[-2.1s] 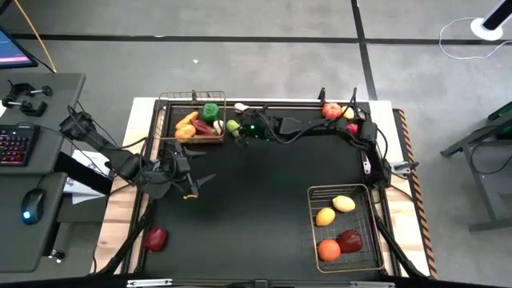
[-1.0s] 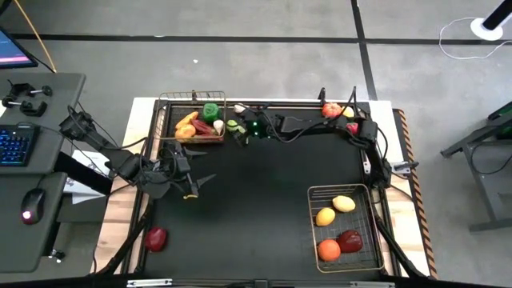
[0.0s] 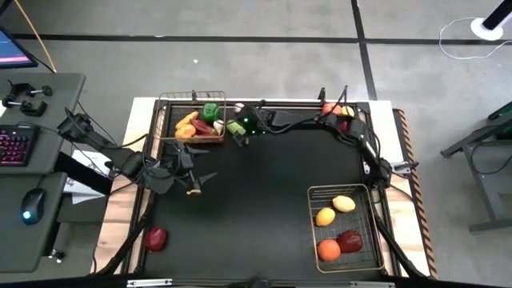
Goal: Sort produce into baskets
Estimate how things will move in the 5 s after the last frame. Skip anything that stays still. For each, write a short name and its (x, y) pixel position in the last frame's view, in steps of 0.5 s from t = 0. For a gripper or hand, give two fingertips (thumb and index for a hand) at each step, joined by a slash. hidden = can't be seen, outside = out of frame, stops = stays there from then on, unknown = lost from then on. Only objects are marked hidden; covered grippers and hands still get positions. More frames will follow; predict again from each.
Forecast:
light green vegetable: (235, 127) (234, 129) (232, 120) (230, 112) (214, 118) (214, 129) stops
left gripper: (218, 173)/(210, 151) (218, 174)/(210, 152) (218, 175)/(210, 154) (218, 177)/(210, 155) (218, 178)/(211, 156) (218, 178)/(211, 156) (217, 180)/(210, 158) (223, 183)/(216, 162) (230, 178)/(222, 159) (228, 175)/(222, 155) (226, 175)/(219, 156)
right gripper: (233, 132)/(237, 122) (231, 133)/(236, 124) (230, 126)/(234, 116) (228, 119)/(231, 109) (216, 124)/(218, 113) (214, 133)/(215, 122) (230, 120)/(230, 103) (257, 120)/(257, 103) (253, 118)/(254, 104) (246, 105)/(248, 98) (245, 103)/(248, 99)

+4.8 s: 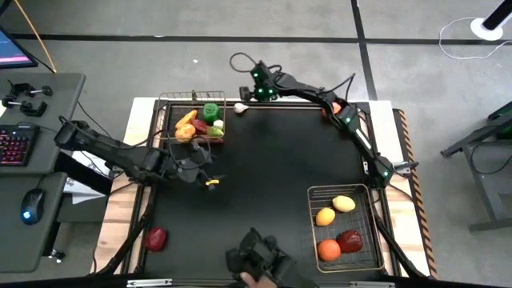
white garlic bulb: (240, 108) (240, 108) (240, 112) (240, 118) stops
left gripper: (226, 176)/(219, 157) (226, 175)/(219, 156) (227, 173)/(219, 155) (227, 173)/(219, 155) (226, 175)/(218, 157) (235, 162)/(230, 146) (254, 138)/(249, 124) (261, 127)/(256, 114) (259, 127)/(250, 115) (256, 128)/(242, 116) (255, 126)/(241, 115)
right gripper: (246, 103)/(249, 98) (244, 104)/(248, 99) (243, 108)/(247, 104) (241, 112)/(245, 109) (242, 114)/(243, 110) (267, 125)/(265, 118) (300, 142)/(298, 134) (313, 150)/(311, 142) (313, 149)/(310, 142) (310, 148)/(308, 141) (305, 151)/(303, 144)
human hand: (242, 274)/(258, 268) (244, 273)/(259, 268) (246, 276)/(260, 271) (247, 281)/(260, 275) outside outside outside outside outside (223, 282)/(237, 280) (223, 275)/(237, 274)

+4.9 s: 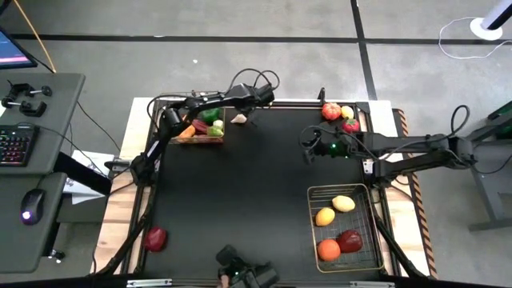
white garlic bulb: (239, 118) (234, 121) (234, 121) (233, 124) (233, 128) (232, 135) (231, 137) (232, 137) (234, 139) (239, 144) (243, 149)
left gripper: (256, 126)/(242, 115) (250, 124)/(237, 114) (242, 124)/(231, 115) (243, 128)/(232, 119) (242, 133)/(231, 124) (242, 140)/(232, 130) (240, 142)/(233, 131) (239, 142)/(234, 132) (239, 143)/(236, 134) (241, 148)/(239, 139) (244, 153)/(242, 143)
human hand: (224, 276)/(238, 274) (218, 272)/(233, 270) (211, 273)/(226, 271) (213, 277)/(229, 274) outside outside outside outside outside outside outside

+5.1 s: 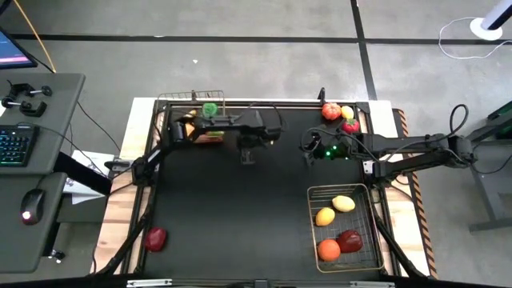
left gripper: (246, 154)/(244, 145) (246, 154)/(245, 143) (248, 153)/(246, 139) (249, 150)/(247, 131) (250, 155)/(248, 135) (250, 160)/(249, 139) (249, 157)/(248, 142) (248, 153)/(247, 143) (241, 147)/(240, 138) (231, 138)/(228, 129) (212, 128)/(208, 120)
right gripper: (305, 152)/(302, 145) (305, 155)/(302, 147) (305, 156)/(302, 149) (304, 152)/(302, 145) (300, 151)/(298, 145) (297, 151)/(294, 145) stops

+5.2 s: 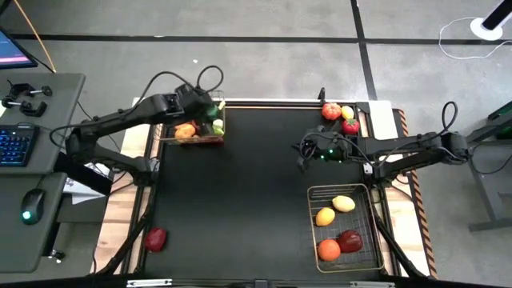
dark red apple: (155, 238) (155, 238) (155, 238) (155, 238) (155, 238) (155, 238) (154, 238) hidden hidden hidden (211, 211)
left gripper: (202, 124)/(198, 116) (203, 125)/(193, 114) (208, 160)/(206, 145) (191, 209)/(202, 194) (158, 246)/(174, 233) (150, 249)/(164, 232) (150, 247)/(162, 229) (155, 241)/(168, 224) (168, 231)/(182, 216) (187, 221)/(201, 206) (206, 220)/(217, 203)

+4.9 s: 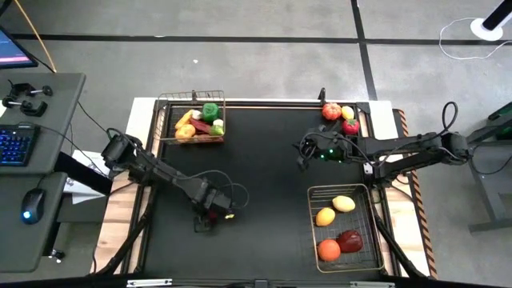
dark red apple: (210, 211) (218, 211) hidden (233, 200) (239, 200) (247, 199) (250, 200) stops
left gripper: (205, 220)/(216, 203) (213, 220)/(223, 203) (216, 219)/(229, 196) (217, 219)/(232, 194) (226, 211)/(237, 186) (237, 201)/(243, 177) (245, 206)/(252, 183) (248, 211)/(256, 189) stops

